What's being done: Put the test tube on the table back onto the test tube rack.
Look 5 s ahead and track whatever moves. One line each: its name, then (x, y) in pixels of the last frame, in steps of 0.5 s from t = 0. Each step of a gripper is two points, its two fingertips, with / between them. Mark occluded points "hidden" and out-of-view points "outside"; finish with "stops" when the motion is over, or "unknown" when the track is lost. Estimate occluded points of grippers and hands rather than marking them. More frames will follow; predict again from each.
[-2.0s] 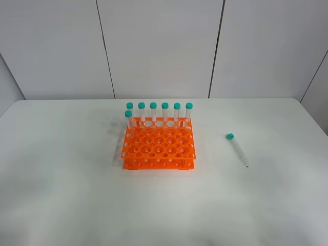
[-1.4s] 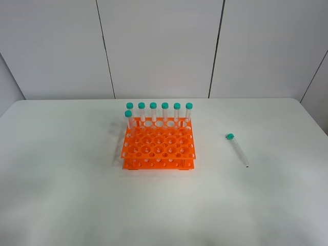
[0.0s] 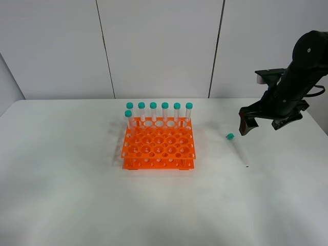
clear test tube with teal cap: (237, 149) (237, 149) (237, 149) (237, 149) (238, 150) (240, 140) (262, 134) (255, 122) (202, 129) (175, 152) (171, 141)
right gripper: (242, 135)/(276, 129) (237, 142)/(269, 136) (232, 149)/(262, 144) (227, 156)/(255, 151) (231, 157)/(251, 153) (239, 148)/(246, 146) (262, 144)/(268, 141) (255, 135)/(260, 130) (204, 143)/(210, 137) (179, 166)/(185, 160) (174, 156)/(181, 150)

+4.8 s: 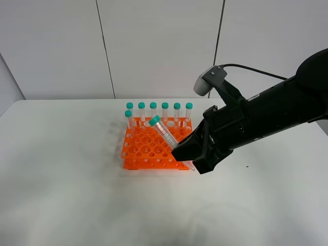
clear test tube with teal cap: (171, 142) (172, 139) (173, 136) stops
left gripper: outside outside outside (107, 72)/(95, 87) (157, 93)/(141, 106) (165, 103)/(150, 115) (166, 103)/(151, 115) (173, 107)/(157, 119) (176, 110)/(159, 121) (173, 110)/(157, 120) (172, 111)/(158, 120)
right gripper: (174, 157)/(181, 151) (175, 154)/(181, 148) (175, 151)/(182, 145) (175, 149)/(182, 142) stops

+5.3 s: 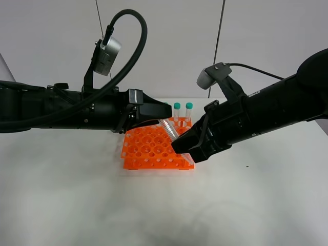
clear test tube with teal cap: (173, 136) (174, 136) (174, 136) (174, 136) (174, 136) (174, 136) (174, 136) (174, 136) (174, 136) (174, 134) (171, 116)
left gripper: (171, 111)/(158, 119) (169, 113)/(161, 117) (169, 113)/(161, 117) (169, 113)/(161, 117) (169, 113)/(161, 117) (169, 113)/(161, 117) (169, 113)/(161, 117) (169, 113)/(161, 117) (169, 113)/(161, 117) (168, 110)/(161, 115) (162, 90)/(155, 97)
right gripper: (174, 150)/(181, 143) (171, 152)/(183, 141) (170, 155)/(188, 131) (200, 145)/(223, 120) (255, 127)/(295, 117) (291, 130)/(327, 124) (298, 151)/(327, 148) outside outside outside outside

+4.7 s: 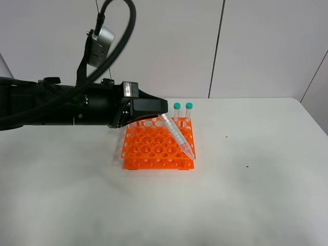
clear test tube with teal cap: (174, 130) (170, 107) (136, 115) (132, 107) (149, 104) (143, 104) (143, 109) (142, 111) (140, 110) stops
left gripper: (168, 107)/(160, 112) (159, 80)/(152, 88) (133, 95)/(127, 94) (137, 102)/(132, 89) (160, 99)/(154, 89) (156, 99)/(147, 90) (157, 105)/(149, 96) (156, 108)/(148, 98) (154, 107)/(146, 97) stops

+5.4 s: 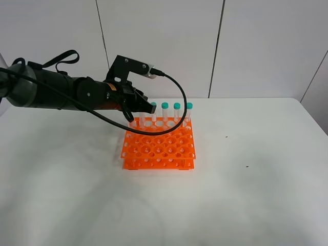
clear test tube with teal cap: (142, 112) (142, 113) (143, 119) (143, 122) (142, 123) (142, 124) stops
left gripper: (155, 109)/(147, 100) (155, 111)/(147, 102) (156, 118)/(148, 109) (156, 120)/(147, 112) (156, 122)/(147, 113) (156, 122)/(148, 112) (153, 110)/(145, 98) (142, 99)/(131, 88) (106, 123)/(84, 119) (64, 126)/(39, 127) (49, 139)/(20, 141)

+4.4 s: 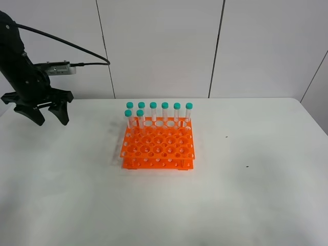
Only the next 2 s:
left gripper: (66, 125)/(41, 125) (51, 138)/(22, 139) outside outside outside

